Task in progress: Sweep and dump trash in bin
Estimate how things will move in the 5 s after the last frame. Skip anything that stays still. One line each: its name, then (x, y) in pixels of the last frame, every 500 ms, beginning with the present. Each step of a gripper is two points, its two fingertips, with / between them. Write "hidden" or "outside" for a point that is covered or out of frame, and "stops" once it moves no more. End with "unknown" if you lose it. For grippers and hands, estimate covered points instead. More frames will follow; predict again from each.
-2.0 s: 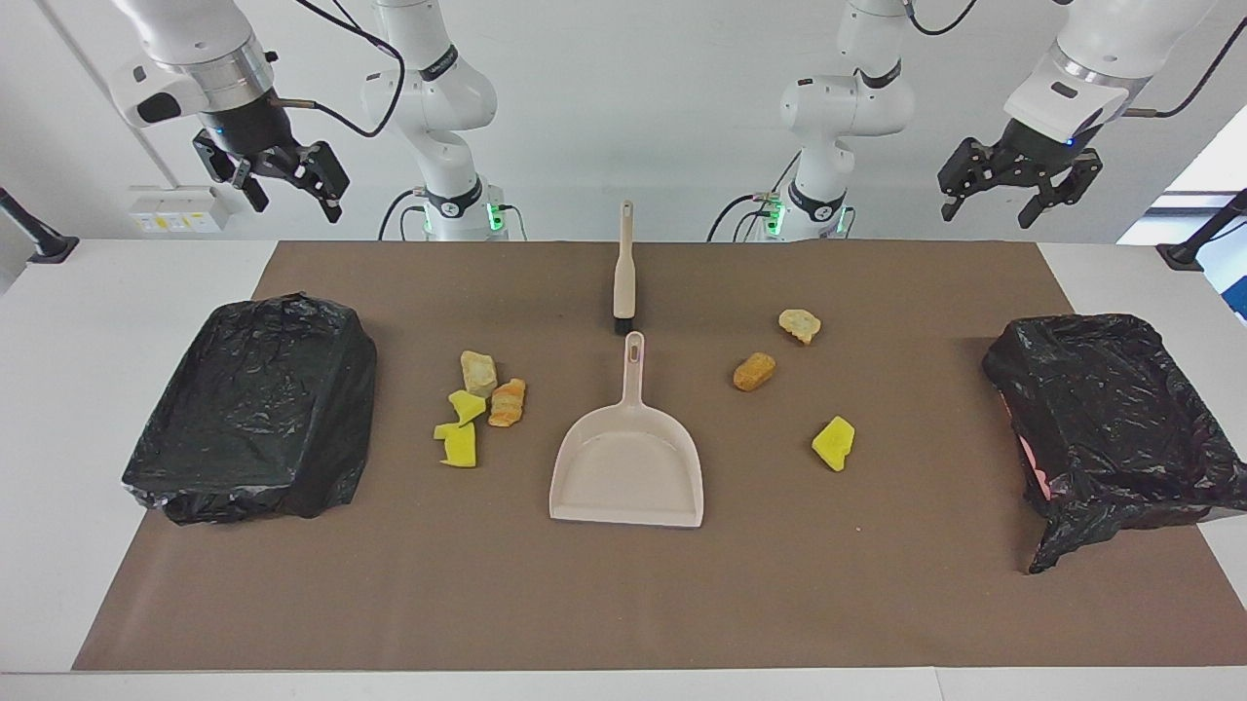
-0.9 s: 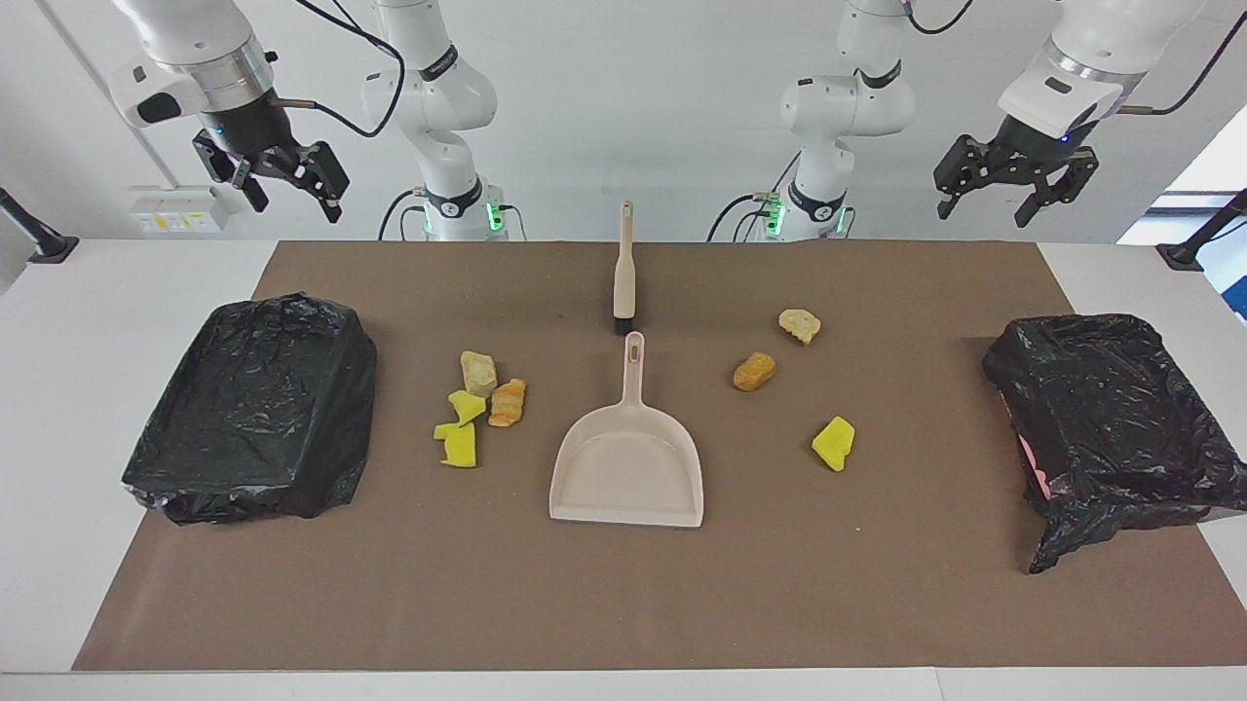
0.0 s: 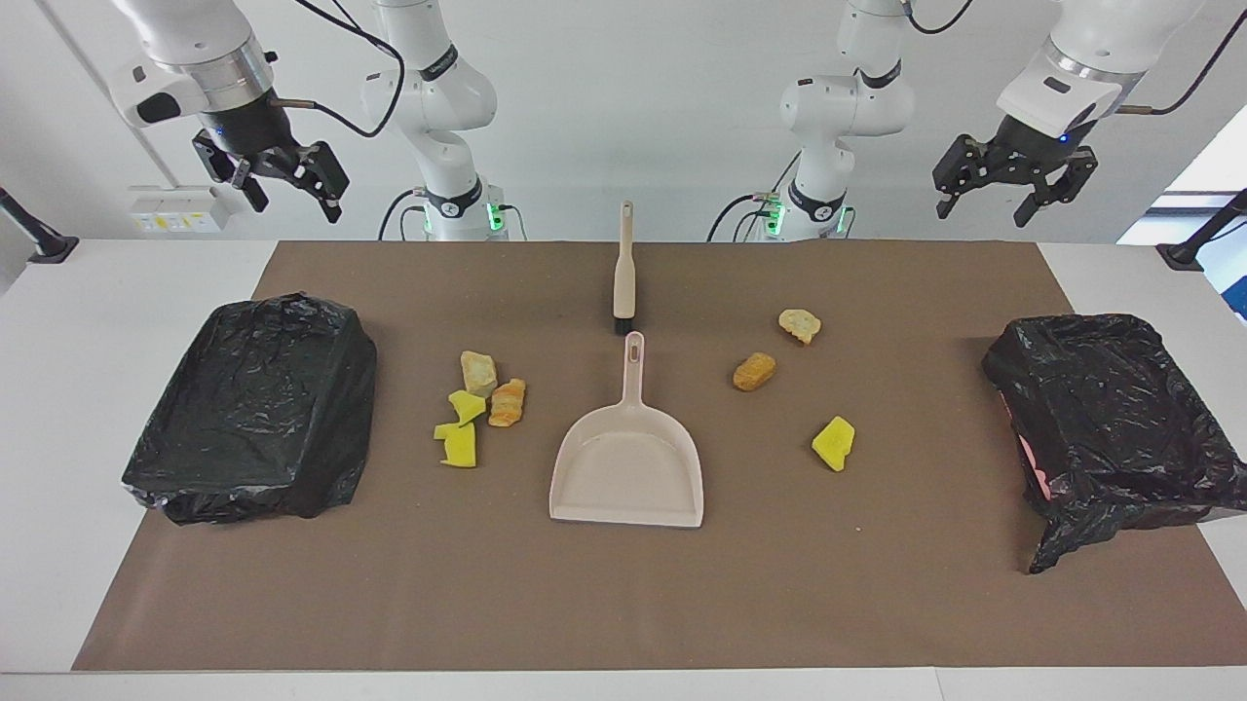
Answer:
beige hand brush: (623, 273) (623, 273) (623, 273) (623, 273) (623, 273) (623, 273) hidden hidden hidden hidden (666, 277)
robot's left gripper: (946, 213)/(1018, 220) (916, 210)/(988, 219) (829, 206)/(896, 214) (735, 222)/(794, 229) (670, 222)/(722, 229) (634, 223)/(681, 229) (615, 229)/(659, 233) (605, 230)/(647, 234) (614, 234)/(638, 236) (623, 236)/(635, 237) (654, 236)/(667, 236)
robot's right gripper: (265, 207)/(333, 218) (263, 208)/(330, 218) (276, 232)/(343, 241) (285, 262)/(351, 272) (324, 284)/(391, 289) (439, 361)/(499, 366) (537, 371)/(593, 376) (594, 369)/(648, 371) (604, 369)/(656, 372) (618, 372)/(642, 374) (621, 374)/(639, 373)

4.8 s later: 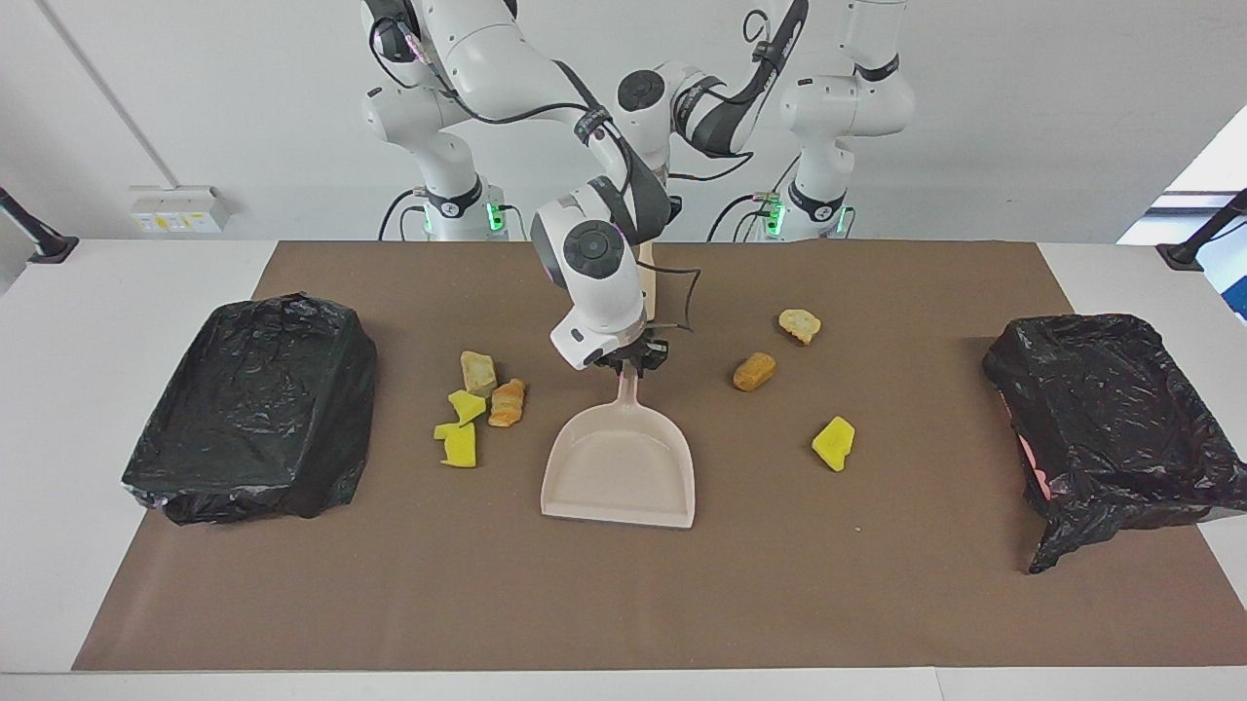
beige dustpan: (620, 456) (650, 457) (643, 446) (639, 395) (637, 380) stops
beige hand brush: (645, 273) (706, 285) (777, 286) (826, 279) (818, 294) (792, 321) (756, 342) (698, 342) (679, 339) (759, 369) (857, 396)
pale tan chunk: (799, 325) (799, 325) (799, 325) (799, 325) (799, 325) (774, 345) (735, 361) (681, 364) (655, 363) stops
orange-brown oval nugget: (754, 370) (754, 370) (754, 370) (754, 370) (754, 370) (744, 375) (716, 383) (673, 402) (652, 415) stops
robot's left gripper: (639, 234)/(651, 234) (685, 239)/(698, 237) (742, 239)/(754, 234) (779, 245)/(788, 236) (775, 261)/(784, 253) (750, 283)/(760, 277) (734, 302)/(746, 300) (685, 291)/(698, 293) (662, 278)/(676, 281) (738, 310)/(752, 311) (848, 340)/(863, 342)
robot's right gripper: (621, 373)/(639, 374) (617, 379)/(635, 375) (570, 379)/(587, 368) (555, 356)/(565, 341) stops

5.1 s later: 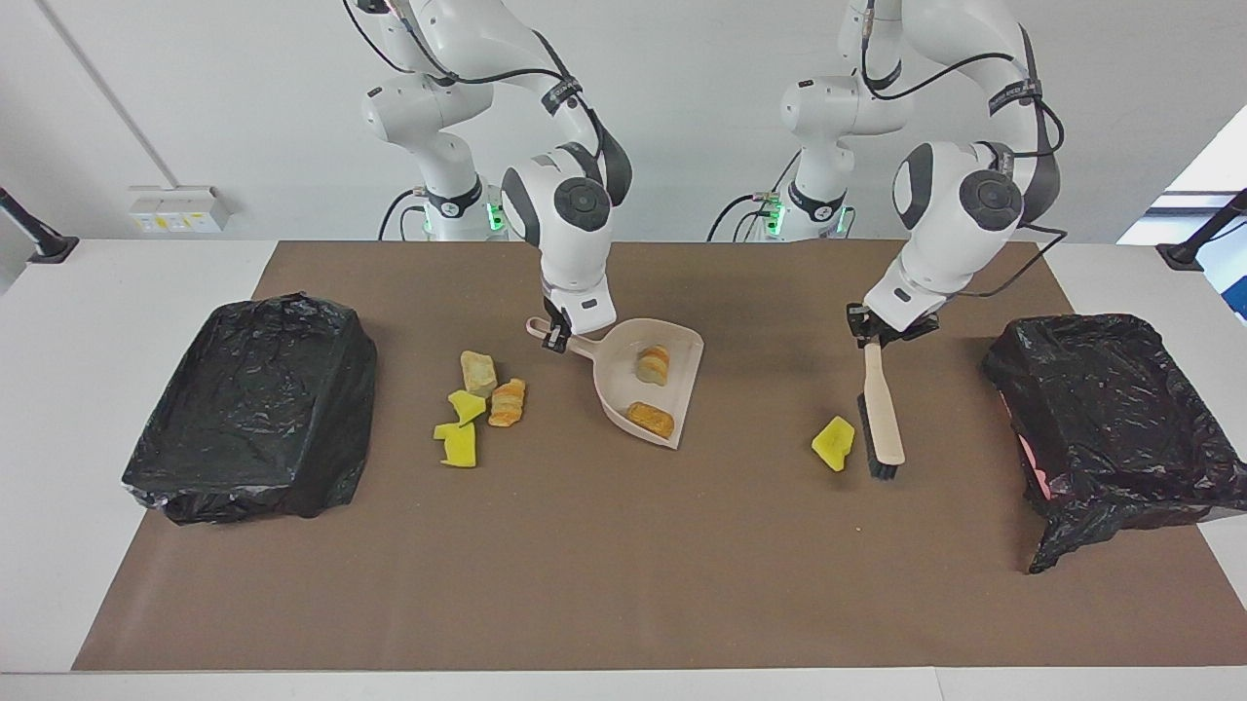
beige dustpan: (637, 376) (637, 376) (637, 376) (637, 376) (637, 376) (636, 380) (611, 389) (532, 397) (404, 387) (280, 359) (214, 361)
beige hand brush: (879, 401) (881, 418) (819, 403) (726, 371) (688, 353) (706, 332) (714, 307) (683, 268) (659, 257) stops
pale tan chunk: (653, 364) (653, 364) (651, 362) (648, 358) (647, 355) (646, 360) (624, 370) (554, 372) (434, 360) (316, 333) (247, 337)
orange-brown oval nugget: (649, 419) (649, 419) (649, 419) (649, 419) (649, 419) (645, 423) (612, 437) (520, 452) (379, 445) (255, 417) (199, 417)
yellow sponge wedge: (834, 442) (832, 442) (790, 431) (693, 400) (653, 386) (651, 391) (624, 405) (544, 411) (414, 402) (292, 374) (232, 375)
robot's left gripper: (861, 345)/(876, 346) (873, 363)/(888, 364) (817, 347)/(831, 350) (722, 316)/(735, 320) (686, 298)/(699, 302) (705, 276)/(719, 279) (706, 254)/(720, 254) (670, 223)/(683, 222) (645, 218)/(657, 218) stops
robot's right gripper: (559, 350)/(566, 336) (559, 350)/(566, 336) (559, 350)/(566, 336) (559, 350)/(566, 336) (559, 350)/(566, 336) (559, 350)/(566, 336) (537, 354)/(547, 340) (442, 350)/(455, 335) (317, 337)/(333, 322) (192, 315)/(208, 299) (100, 322)/(117, 305)

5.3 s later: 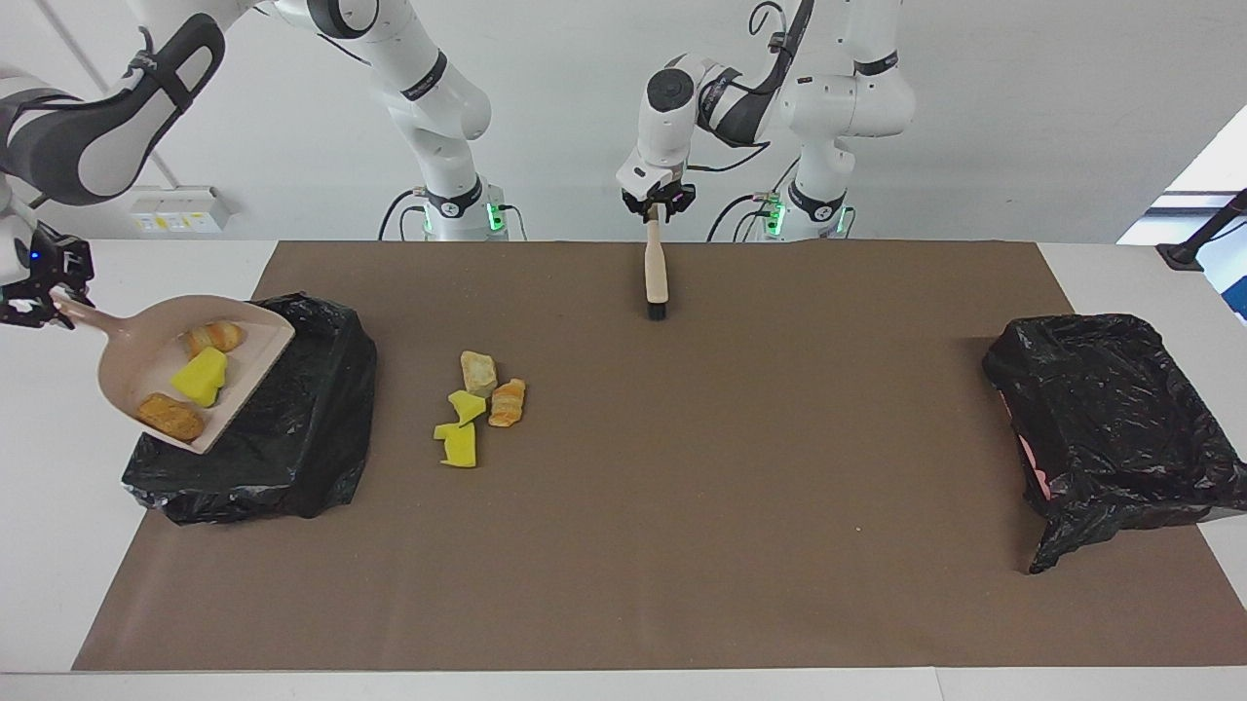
beige dustpan: (179, 362) (168, 366) (153, 371) (151, 370) (152, 369) (154, 368) (151, 353) (161, 335) (240, 340) (368, 377) (496, 409)
pale tan chunk: (210, 339) (194, 346) (192, 352) (199, 351) (211, 352) (225, 354) (264, 354) (284, 356) (284, 356) hidden (284, 356)
orange-brown oval nugget: (169, 417) (173, 417) (172, 422) (176, 420) (196, 419) (221, 421) (266, 427) (283, 428) stops
yellow sponge wedge: (201, 376) (201, 378) (197, 383) (202, 381) (220, 382) (245, 385) (238, 386) (228, 391) hidden (228, 391) (228, 391)
robot's left gripper: (643, 221)/(664, 220) (634, 219)/(677, 222) (652, 238)/(699, 243) (718, 282)/(772, 284) (819, 295)/(882, 301) (916, 233)/(989, 243) (933, 222)/(1009, 231) (943, 225)/(1019, 233) stops
robot's right gripper: (68, 324)/(85, 307) (38, 342)/(51, 323) (16, 352)/(26, 333) (9, 352)/(17, 332) (17, 355)/(23, 334) (18, 354)/(23, 333) (11, 346)/(16, 324) (18, 297)/(28, 277) (111, 283)/(129, 266) (288, 298)/(309, 285) (453, 308)/(475, 302)

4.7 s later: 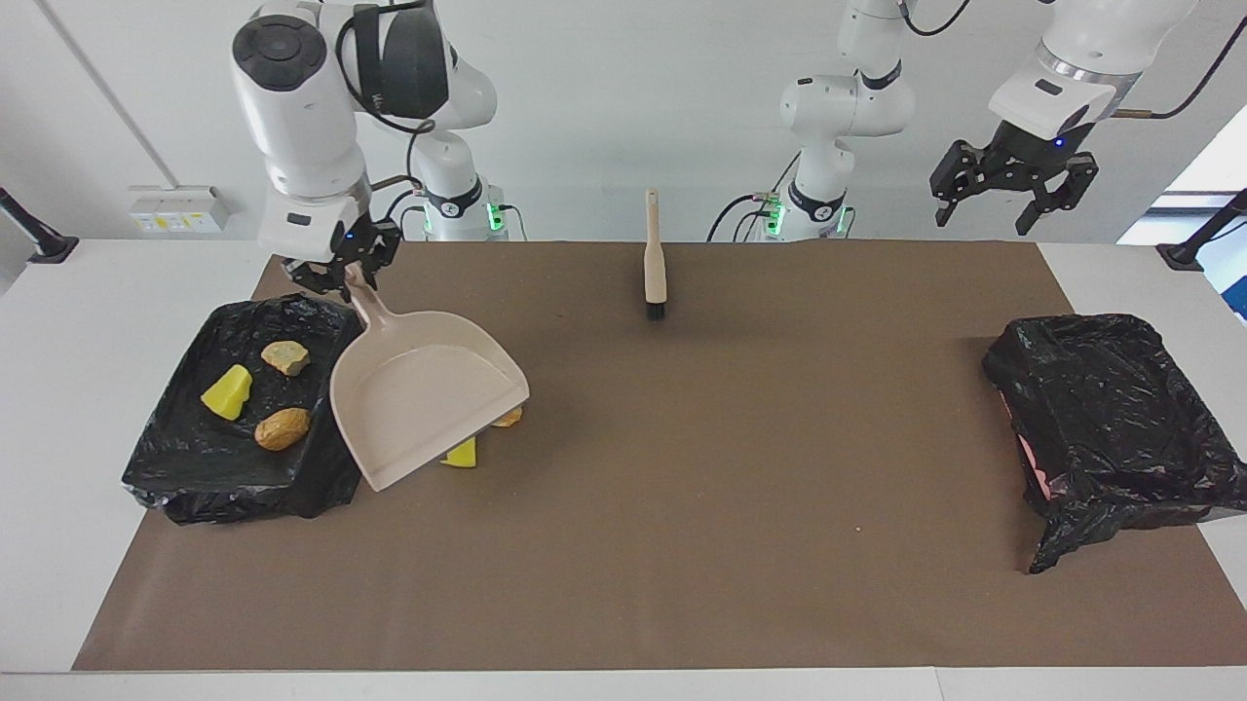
beige dustpan: (417, 386) (537, 421) (615, 458) (669, 485) (676, 491) stops
robot's left gripper: (945, 222)/(1020, 229) (945, 220)/(1019, 226) (946, 219)/(1020, 224) (946, 218)/(1019, 224) (934, 217)/(1009, 224) (936, 217)/(1010, 224) (936, 220)/(1010, 227) (866, 260)/(938, 267) (762, 330)/(827, 336) (679, 371)/(738, 374) (652, 387)/(708, 389)
robot's right gripper: (349, 297)/(371, 287) (504, 325)/(525, 321) (599, 377)/(620, 376) (659, 393)/(678, 393) (658, 400)/(677, 399) (653, 405)/(682, 403) (635, 396)/(691, 392) (612, 327)/(671, 323) (615, 239)/(668, 233) (617, 214)/(665, 210) (630, 219)/(675, 216)

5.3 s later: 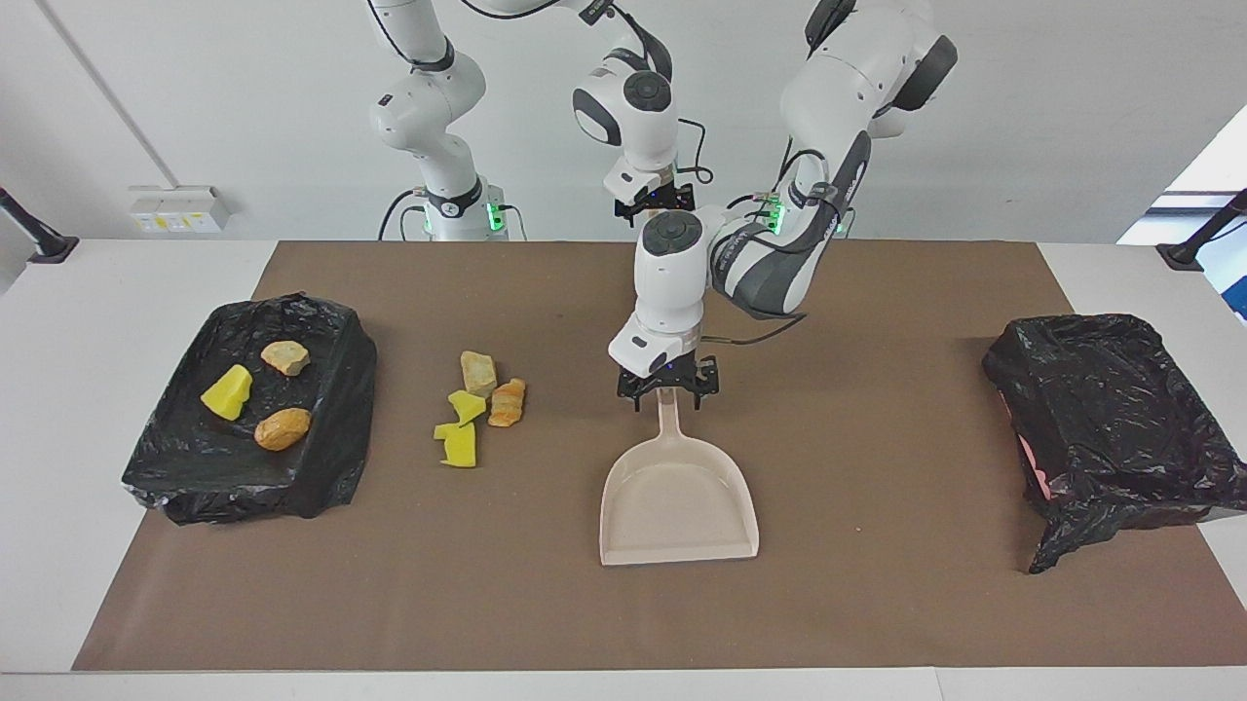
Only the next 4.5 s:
beige dustpan: (678, 493) (677, 493) (676, 493) (673, 496) (684, 493) (681, 462) (666, 425) (651, 402) (637, 384) (641, 378)
beige hand brush: hidden hidden hidden hidden (657, 263) (609, 251) (501, 283) (453, 329) (427, 376) (491, 362)
pale yellowish chunk: (477, 372) (477, 372) (477, 372) (477, 372) (477, 372) (477, 372) (477, 372) (477, 372) (477, 372) (516, 362)
orange striped bread piece: (507, 403) (507, 403) (507, 403) (507, 403) (507, 403) (507, 403) (507, 403) (507, 403) (507, 403) (541, 395)
small yellow sponge piece: (466, 405) (466, 405) (466, 405) (466, 405) (466, 405) (466, 405) (466, 405) (466, 405) (466, 405) (521, 402)
notched yellow sponge piece: (456, 444) (456, 444) (456, 444) (456, 444) (456, 444) (456, 444) (456, 444) (456, 444) (456, 444) (496, 433)
robot's left gripper: (640, 408)/(694, 406) (641, 413)/(684, 412) (648, 415)/(675, 414) (658, 416)/(677, 416) (693, 407)/(712, 410) (722, 390)/(737, 399) (728, 375)/(738, 389) (708, 361)/(716, 375) (704, 350)/(710, 363) (707, 344)/(713, 357)
robot's right gripper: (635, 224)/(679, 222) (633, 227)/(677, 226) (638, 231)/(672, 231) (650, 234)/(662, 234) (652, 233)/(664, 232) (604, 212)/(616, 212) (496, 238)/(509, 239) (407, 297)/(422, 298) (416, 337)/(430, 336) (471, 329)/(484, 327)

